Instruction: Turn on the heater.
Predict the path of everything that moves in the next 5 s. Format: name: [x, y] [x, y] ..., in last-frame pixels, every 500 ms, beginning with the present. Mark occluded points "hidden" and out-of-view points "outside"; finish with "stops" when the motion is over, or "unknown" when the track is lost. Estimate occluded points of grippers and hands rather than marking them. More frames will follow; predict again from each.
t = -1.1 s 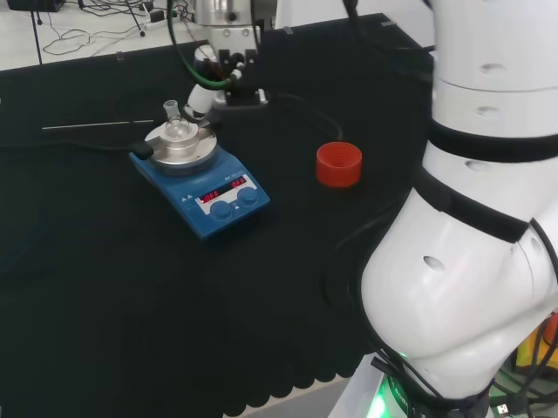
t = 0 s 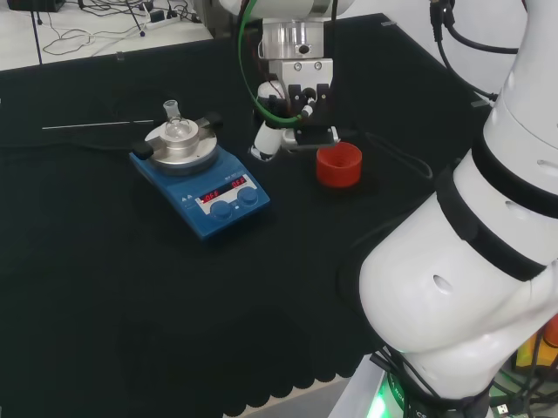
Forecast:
robot's hand: [267, 153] [266, 167] [252, 183] [248, 193] [243, 199] [245, 205] [244, 207] [243, 209] [247, 208] [245, 209] [233, 210]

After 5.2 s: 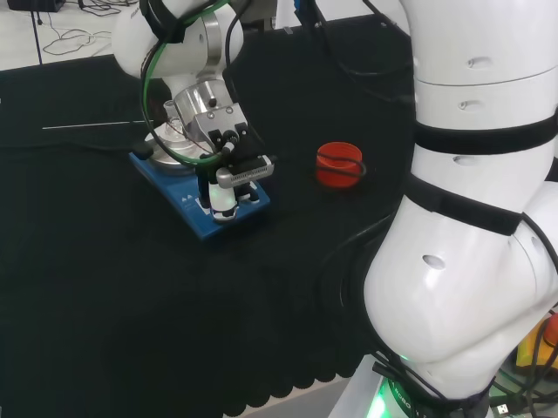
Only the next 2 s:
robot's hand: [233, 207] [238, 203] [242, 208] [246, 209] [251, 211]

